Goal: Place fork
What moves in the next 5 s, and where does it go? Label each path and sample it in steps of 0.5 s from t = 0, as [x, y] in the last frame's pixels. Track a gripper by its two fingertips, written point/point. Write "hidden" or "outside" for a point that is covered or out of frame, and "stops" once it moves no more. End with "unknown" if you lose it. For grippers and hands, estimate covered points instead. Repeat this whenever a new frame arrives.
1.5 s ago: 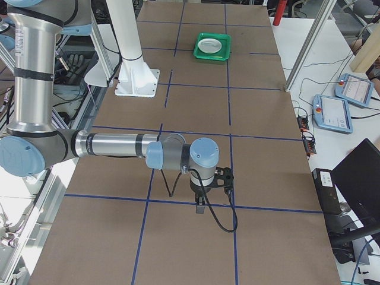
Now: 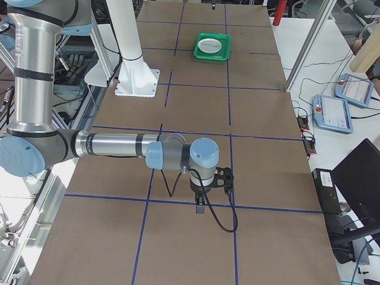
pale plastic fork: [210, 45] [210, 45] [210, 45] [210, 45] [210, 45] [210, 45] [210, 45] [210, 45] [210, 42] [211, 39] [212, 36]
right gripper: [214, 9]/[214, 7] [214, 22]/[214, 20] [215, 35]/[215, 33] [214, 43]/[214, 40] [211, 46]/[212, 43] [209, 49]/[209, 45] [208, 49]/[208, 46] [208, 48]/[208, 46] [209, 45]/[209, 42] [211, 41]/[211, 39] [212, 37]/[212, 35]

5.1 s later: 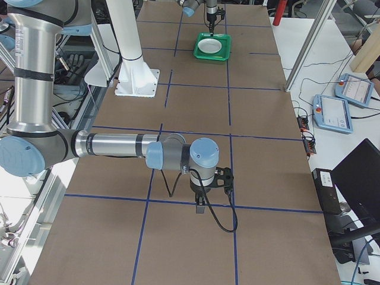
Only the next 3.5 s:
right gripper: [212, 36]/[212, 34] [214, 34]/[214, 31] [216, 31]/[216, 28] [221, 16]/[221, 13] [224, 6]/[224, 3] outside outside outside

